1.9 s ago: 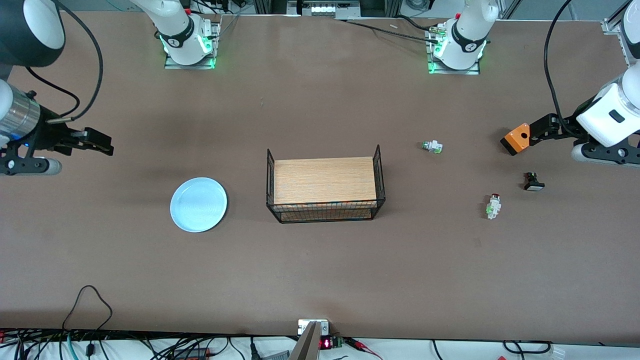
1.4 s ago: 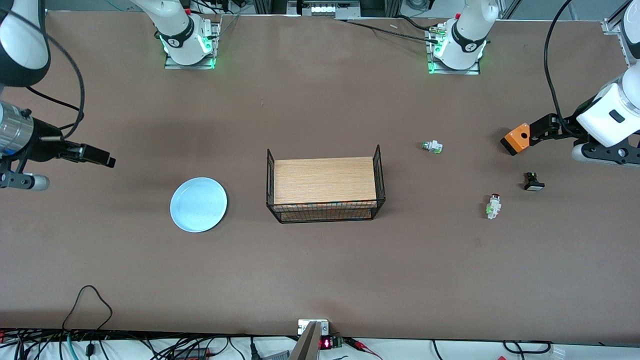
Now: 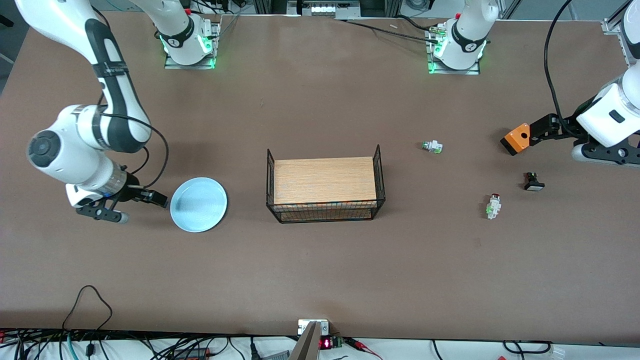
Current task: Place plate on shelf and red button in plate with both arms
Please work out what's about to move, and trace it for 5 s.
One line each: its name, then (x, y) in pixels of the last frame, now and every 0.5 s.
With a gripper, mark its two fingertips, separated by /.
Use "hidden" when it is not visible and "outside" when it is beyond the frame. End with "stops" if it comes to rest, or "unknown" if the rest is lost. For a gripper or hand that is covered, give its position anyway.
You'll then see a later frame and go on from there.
light blue plate: (199, 204) (199, 204) (199, 204) (199, 204) (199, 204) (199, 205) (189, 201) (171, 195) (157, 188) (178, 179) (221, 167)
robot's right gripper: (139, 199)/(164, 205) (142, 199)/(168, 202) (154, 206)/(180, 208) (158, 207)/(183, 208) (164, 208)/(181, 209) (174, 203)/(176, 204) (168, 206)/(169, 207) (142, 199)/(143, 199) (120, 185)/(121, 185) (139, 175)/(141, 176) (187, 155)/(188, 155)

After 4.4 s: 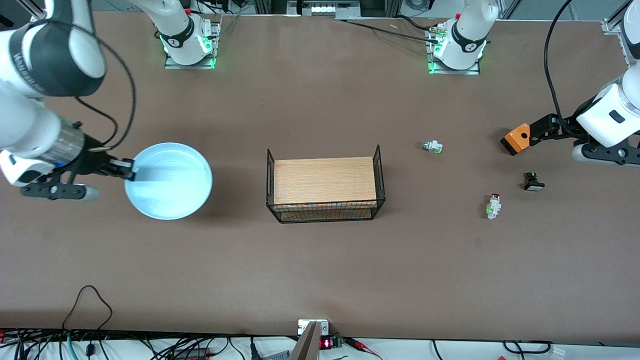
light blue plate: (169, 181) (215, 169) (239, 160) (261, 151) (278, 132) (290, 125) (300, 133) (311, 143) (316, 156) (319, 164) (321, 170)
robot's right gripper: (130, 177)/(131, 178) (178, 159)/(179, 159) (217, 137)/(218, 137) (235, 133)/(236, 134) (248, 111)/(248, 112) (264, 103)/(265, 104) (270, 114)/(271, 115) (286, 124)/(287, 124) (292, 138)/(292, 138) (296, 147)/(296, 148) (294, 158)/(295, 158)

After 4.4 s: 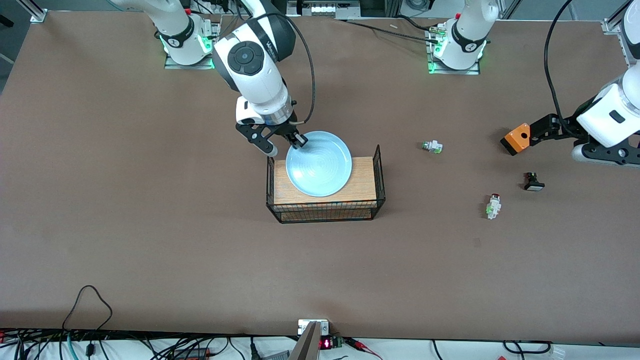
light blue plate: (319, 163) (321, 169) (323, 175) stops
robot's left gripper: (531, 142)/(572, 147) (531, 142)/(572, 147) (531, 142)/(572, 147) (531, 142)/(572, 147) (531, 142)/(572, 147) (525, 142)/(565, 147) (505, 176)/(538, 180) (492, 211)/(521, 217) (478, 210)/(504, 216) (483, 204)/(493, 207) (479, 208)/(490, 211)
robot's right gripper: (295, 145)/(296, 146) (295, 156)/(295, 156) (297, 156)/(301, 159) (291, 148)/(311, 163) (241, 142)/(270, 159) (158, 159)/(197, 162) (74, 151)/(117, 151) (70, 143)/(112, 145) (55, 152)/(97, 154) (52, 147)/(91, 149) (49, 130)/(87, 133)

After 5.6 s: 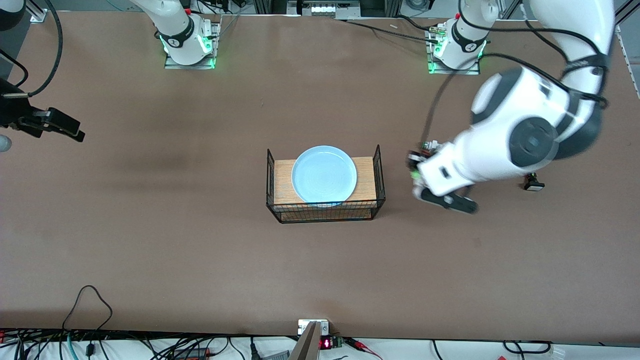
red button with white-green body: (419, 169) hidden hidden hidden hidden hidden (330, 167) stops
robot's left gripper: (415, 169)/(426, 172) (328, 152)/(340, 154) (318, 163)/(329, 165) (322, 167)/(332, 168) (316, 166)/(340, 169) (323, 149)/(357, 154) (411, 141)/(450, 142) (491, 150)/(531, 152) (518, 138)/(557, 141) stops
robot's right gripper: (43, 134)/(81, 138) (41, 137)/(79, 141) (42, 137)/(81, 141) (45, 137)/(84, 141) (45, 137)/(84, 141) (42, 137)/(81, 141) (48, 123)/(87, 127) (48, 122)/(86, 126) (50, 124)/(87, 129) (47, 121)/(84, 127) (47, 128)/(84, 134)

